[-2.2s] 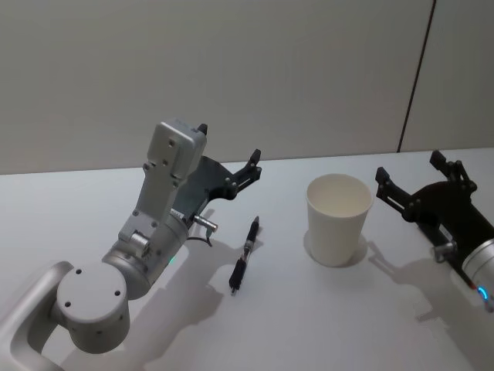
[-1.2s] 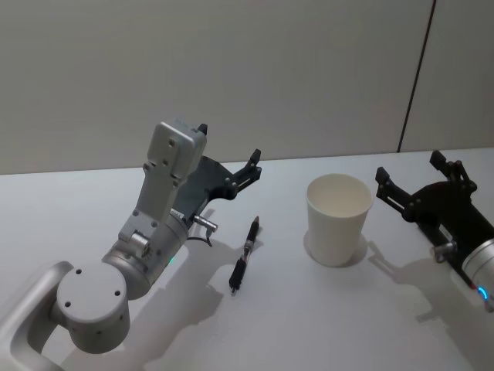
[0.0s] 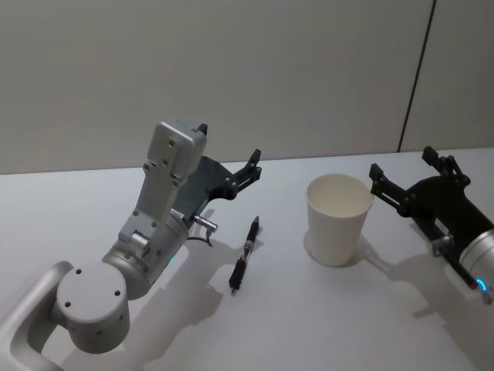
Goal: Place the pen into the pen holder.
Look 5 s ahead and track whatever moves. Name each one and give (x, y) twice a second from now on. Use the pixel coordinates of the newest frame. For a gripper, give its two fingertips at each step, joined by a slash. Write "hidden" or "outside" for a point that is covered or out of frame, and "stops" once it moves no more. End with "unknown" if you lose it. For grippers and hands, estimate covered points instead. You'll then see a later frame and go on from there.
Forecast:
robot's right gripper: (374, 168)/(425, 150) (377, 158)/(423, 139) (413, 152)/(459, 130) (425, 169)/(469, 149) (410, 192)/(451, 174) (397, 211)/(437, 193) (393, 221)/(432, 205) (389, 227)/(429, 211) (392, 226)/(423, 214) (393, 226)/(421, 215) (394, 226)/(418, 216)

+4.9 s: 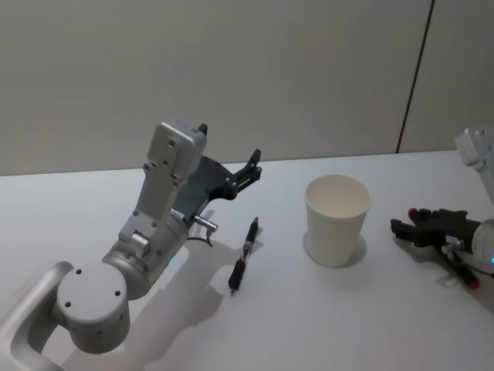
black marker with red ends: (445, 248) (444, 248) (444, 248) (444, 248) (442, 249) (441, 250) (439, 250) (438, 221) (440, 173) (442, 125) (417, 112)
robot's right gripper: (394, 226)/(419, 216) (396, 226)/(417, 217) (398, 225)/(415, 218) (400, 224)/(414, 219) (402, 224)/(412, 220) (404, 223)/(411, 220) (404, 222)/(411, 219) (405, 192)/(412, 189) (407, 143)/(415, 139) (415, 79)/(424, 75) (395, 67)/(404, 63)

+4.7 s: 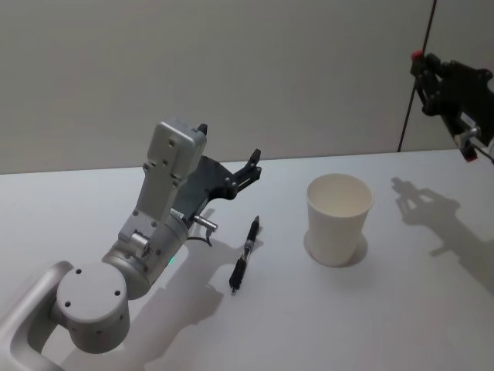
black marker with red ends: (444, 107) (399, 116) (363, 118) (350, 119) (336, 128) (327, 138) (331, 151) (335, 163) (338, 171) (340, 174) (341, 177)
white paper cup: (339, 220) (339, 220) (339, 220) (339, 220) (339, 220) (339, 220) (341, 220) (343, 221) (345, 222) (348, 221) (351, 220)
robot's right gripper: (416, 64)/(425, 60) (370, 74)/(379, 70) (333, 75)/(342, 71) (321, 75)/(330, 71) (307, 85)/(315, 80) (298, 96)/(306, 91) (297, 111)/(305, 106) (305, 124)/(312, 119) (309, 133)/(317, 128) (311, 136)/(319, 131) (312, 137)/(319, 132)

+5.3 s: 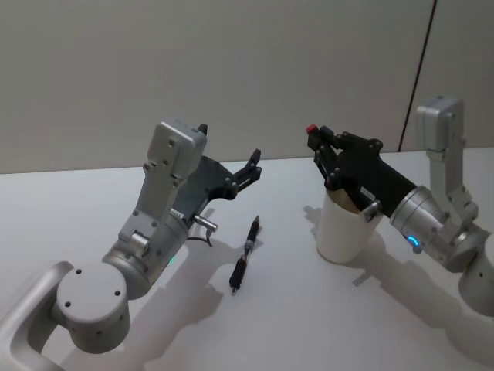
black marker with red ends: (341, 177) (342, 176) (343, 175) (345, 159) (337, 176) (335, 189) (340, 198) stops
robot's right gripper: (312, 137)/(320, 132) (312, 137)/(320, 132) (313, 134)/(321, 129) (317, 118)/(326, 113) (310, 134)/(318, 129) (304, 145)/(312, 138) (295, 151)/(315, 135) (286, 157)/(327, 125) (329, 107)/(374, 74) (367, 78)/(410, 47) (380, 74)/(426, 44)

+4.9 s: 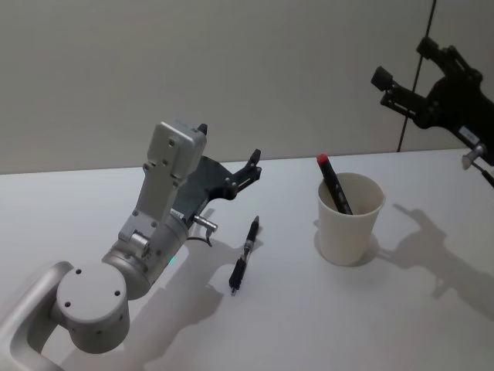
robot's left gripper: (205, 130)/(254, 155) (207, 137)/(256, 162) (214, 175)/(262, 201) (212, 213)/(260, 238) (212, 233)/(258, 259) (212, 244)/(257, 271) (212, 249)/(255, 277) (212, 253)/(255, 281) (213, 255)/(256, 282) (217, 256)/(260, 283) (218, 256)/(261, 283)
robot's right gripper: (375, 74)/(420, 43) (398, 74)/(448, 47) (408, 75)/(460, 50) (411, 75)/(464, 51) stops

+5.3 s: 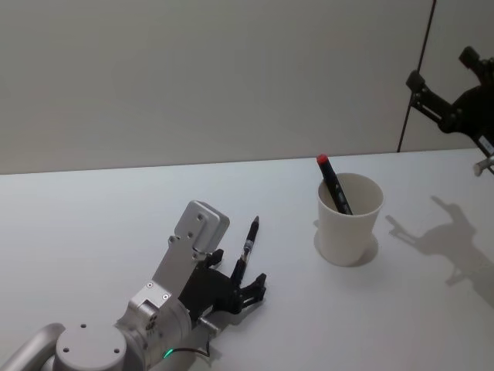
robot's left gripper: (220, 257)/(260, 282) (230, 263)/(251, 276) (236, 268)/(242, 272) (237, 269)/(240, 271) (237, 269)/(240, 271) (230, 264)/(250, 277) (221, 258)/(260, 282) (219, 256)/(262, 283) (219, 257)/(262, 284) (216, 258)/(260, 285) (217, 260)/(257, 285)

